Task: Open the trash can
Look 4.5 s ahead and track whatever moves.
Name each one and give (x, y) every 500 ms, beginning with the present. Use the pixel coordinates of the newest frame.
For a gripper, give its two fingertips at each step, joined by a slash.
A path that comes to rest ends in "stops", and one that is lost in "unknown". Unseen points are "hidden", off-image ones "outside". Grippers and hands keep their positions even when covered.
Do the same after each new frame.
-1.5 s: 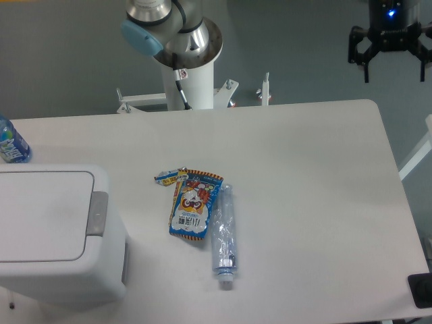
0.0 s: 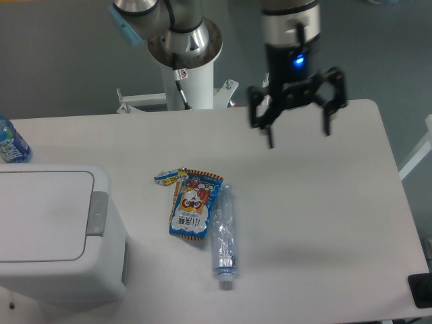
gripper: (326, 133)/(275, 146) (241, 171)/(190, 175) (181, 204)/(129, 204) (165, 206)/(113, 206) (157, 206)/(105, 206) (158, 209)/(106, 209) (156, 211)/(104, 211) (156, 213)/(105, 213) (158, 213)/(102, 212) (270, 183)/(216, 198)

